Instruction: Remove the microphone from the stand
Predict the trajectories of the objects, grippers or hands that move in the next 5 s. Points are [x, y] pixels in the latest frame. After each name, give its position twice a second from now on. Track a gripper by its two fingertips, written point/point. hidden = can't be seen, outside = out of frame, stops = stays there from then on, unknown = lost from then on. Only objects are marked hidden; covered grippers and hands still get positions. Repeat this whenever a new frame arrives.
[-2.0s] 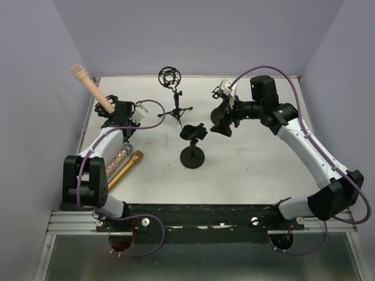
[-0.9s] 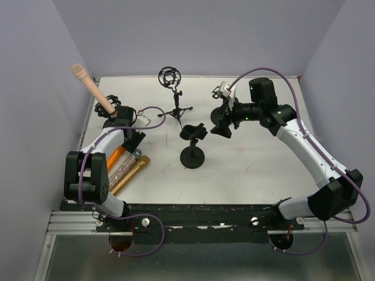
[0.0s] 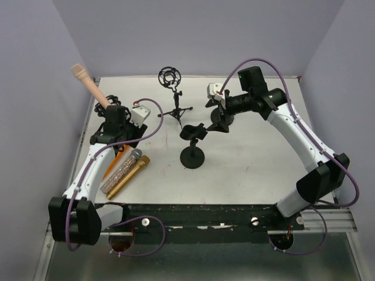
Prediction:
black round-base stand with large clip: [193, 146] [193, 146] [207, 148] [235, 129] [249, 100] stops
robot's left gripper: [129, 132]/[140, 139] [140, 138]/[151, 147] [144, 131]/[155, 140] [148, 128]/[159, 136] [139, 121]/[156, 133] [89, 92]/[115, 91] [78, 90]/[100, 83] [82, 92]/[102, 84] [82, 92]/[100, 84] [88, 94]/[104, 87] [92, 95]/[104, 90]
robot's right gripper: [206, 129]/[205, 108] [199, 136]/[194, 122] [203, 136]/[202, 126] [244, 119]/[251, 112] [257, 89]/[267, 87] [257, 83]/[273, 78] [255, 84]/[271, 78] [228, 90]/[240, 80] [152, 103]/[158, 91] [120, 107]/[128, 96] [116, 104]/[124, 96]

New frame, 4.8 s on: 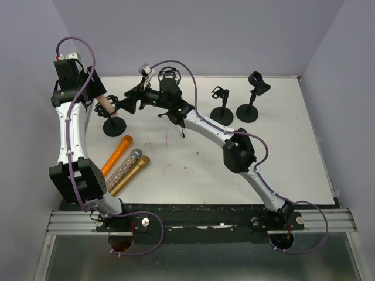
beige microphone: [94, 90] [95, 90] [97, 88] [90, 70] [89, 59] [111, 97] [122, 145] [106, 145] [112, 153] [114, 157] [114, 157]
orange microphone: [115, 157] [115, 157] [115, 157] [115, 157] [115, 157] [115, 157] [115, 157] [115, 157] [119, 161] stops
robot's left gripper: [90, 94]/[104, 88] [95, 96]/[105, 92] [99, 96]/[105, 93] [97, 90]/[103, 88] [89, 64]/[97, 63] [115, 97]/[122, 102] [112, 151]/[116, 156] [100, 144]/[105, 149] [108, 155]/[112, 159] [110, 156]/[117, 161] [113, 146]/[120, 152]
robot's right gripper: [116, 105]/[124, 96] [117, 108]/[126, 100] [115, 108]/[124, 101] [115, 108]/[124, 101] [114, 108]/[123, 97] [167, 100]/[173, 90] [191, 116]/[202, 105] [196, 118]/[208, 106] [199, 119]/[211, 107] [200, 122]/[213, 109] [206, 120]/[219, 107]

